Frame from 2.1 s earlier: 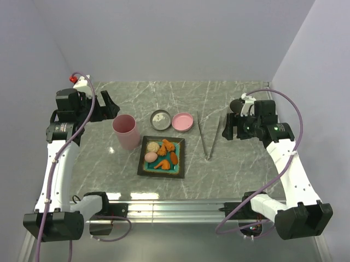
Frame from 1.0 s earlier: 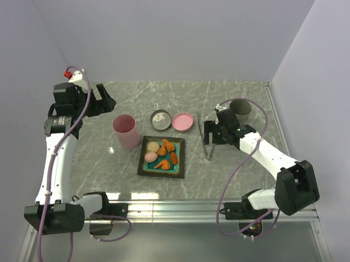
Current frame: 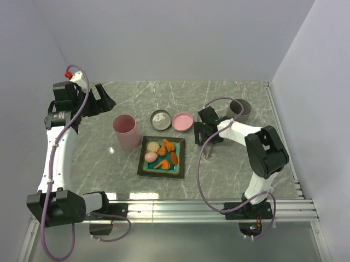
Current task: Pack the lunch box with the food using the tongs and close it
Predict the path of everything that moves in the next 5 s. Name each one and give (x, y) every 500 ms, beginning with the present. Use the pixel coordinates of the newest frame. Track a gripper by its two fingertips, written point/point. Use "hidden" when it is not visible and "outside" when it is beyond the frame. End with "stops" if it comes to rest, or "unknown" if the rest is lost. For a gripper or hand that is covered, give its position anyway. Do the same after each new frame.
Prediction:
metal tongs: (208, 134) (207, 134) (208, 133) (209, 131) (209, 120) (204, 122) (192, 143) (179, 151) (173, 153) (170, 154) (169, 152)
robot's left gripper: (97, 107)/(114, 102) (98, 107)/(115, 102) (98, 108)/(115, 102) (99, 108)/(115, 102) (102, 100)/(118, 98) (108, 96)/(122, 99) (113, 98)/(125, 101) (115, 99)/(126, 102) (116, 102)/(127, 105) stops
robot's right gripper: (199, 143)/(214, 142) (198, 138)/(214, 138) (199, 135)/(215, 136) (205, 136)/(215, 137) (206, 126)/(216, 125) (202, 129)/(210, 122) (193, 151)/(196, 141) (180, 159)/(180, 148) (176, 157)/(176, 148) (175, 160)/(174, 151) (174, 160)/(173, 152)

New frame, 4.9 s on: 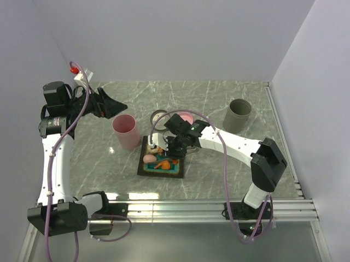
metal tongs: (170, 154) (168, 146) (153, 114) (152, 116) (154, 117) (174, 131) (177, 139) (175, 143) (173, 144) (171, 144) (169, 144)
egg: (149, 159) (143, 149) (125, 110) (127, 116) hidden hidden hidden hidden hidden hidden hidden
robot's left gripper: (115, 102)/(127, 105) (113, 99)/(125, 101) (112, 94)/(124, 97) (103, 92)/(115, 91) (103, 93)/(114, 91) (104, 95)/(115, 94) (104, 95)/(115, 94) stops
robot's right gripper: (173, 159)/(173, 152) (170, 152)/(171, 144) (154, 120)/(156, 113) (152, 125)/(155, 119) (153, 123)/(157, 114) (176, 140)/(180, 129) (178, 146)/(182, 136) (177, 151)/(180, 141) (174, 151)/(177, 142) (174, 150)/(176, 140) (171, 150)/(173, 141)

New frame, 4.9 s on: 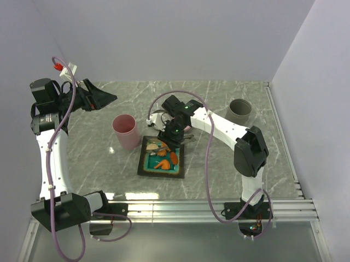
metal tongs: (169, 144) (170, 145) (170, 142) (167, 134) (155, 116) (150, 119) (163, 120) (187, 130) (195, 140) (193, 140) (190, 144)
beige round bun: (153, 148) (153, 148) (152, 147) (143, 136) (128, 116) (126, 129) (125, 134) stops
robot's left gripper: (106, 97)/(116, 96) (106, 97)/(116, 96) (106, 98)/(116, 96) (106, 98)/(116, 97) (103, 99)/(115, 97) (97, 98)/(110, 95) (98, 100)/(110, 97) stops
robot's right gripper: (171, 149)/(173, 141) (174, 151)/(175, 141) (172, 148)/(174, 142) (169, 140)/(171, 134) (154, 122)/(157, 116) (149, 128)/(153, 118) (157, 129)/(161, 118) (191, 140)/(197, 132) (194, 146)/(199, 140) (192, 147)/(197, 141) (189, 150)/(194, 144)

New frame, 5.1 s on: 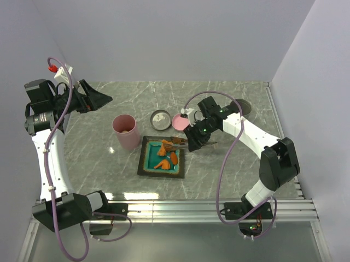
metal tongs: (189, 144) (188, 147) (189, 147) (187, 149) (186, 148) (205, 130) (249, 113) (258, 115) (257, 115) (215, 132) (190, 151)
orange fried drumstick: (168, 145) (166, 145) (167, 144) (166, 146) (166, 147) (181, 122) (232, 95) (241, 101) hidden hidden hidden
robot's right gripper: (189, 150)/(194, 145) (188, 154)/(193, 148) (190, 153)/(195, 147) (188, 156)/(192, 150) (189, 154)/(192, 149) (205, 135)/(209, 131) (246, 116)/(252, 114) (255, 119)/(261, 118) (252, 119)/(262, 117) (213, 137)/(219, 131) (189, 161)/(193, 152)

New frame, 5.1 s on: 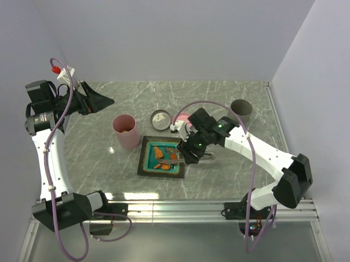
metal tongs: (185, 156) (180, 155) (176, 154) (179, 148) (195, 135) (235, 117) (258, 116) (257, 114) (225, 139) (205, 161) (199, 161)
orange fried drumstick: (158, 153) (158, 153) (158, 152) (159, 145) (174, 126) (217, 102) (244, 102) hidden hidden hidden hidden
robot's right gripper: (187, 162)/(191, 153) (179, 161)/(184, 151) (177, 161)/(182, 152) (178, 158)/(181, 152) (191, 139)/(195, 133) (233, 118)/(239, 115) (255, 123)/(261, 121) (253, 118)/(263, 115) (223, 148)/(229, 141) (204, 168)/(209, 159) (199, 168)/(203, 158)

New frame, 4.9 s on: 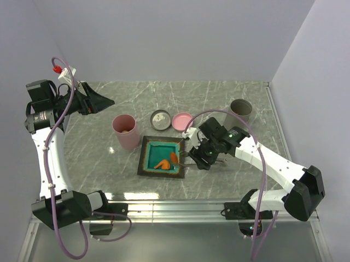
metal tongs: (200, 160) (196, 161) (194, 158) (192, 154) (201, 146) (239, 119) (261, 116) (253, 117) (223, 131) (200, 154) (188, 161)
reddish-brown oval meat piece: (174, 158) (174, 157) (172, 154) (171, 150) (178, 141) (219, 106) (242, 102) hidden hidden hidden hidden
robot's right gripper: (199, 168)/(204, 158) (196, 168)/(200, 159) (195, 164)/(198, 158) (192, 158)/(195, 153) (200, 150)/(203, 145) (241, 122)/(246, 119) (258, 122)/(263, 120) (257, 118)/(266, 114) (216, 143)/(221, 137) (196, 168)/(199, 159) (189, 167)/(192, 157)

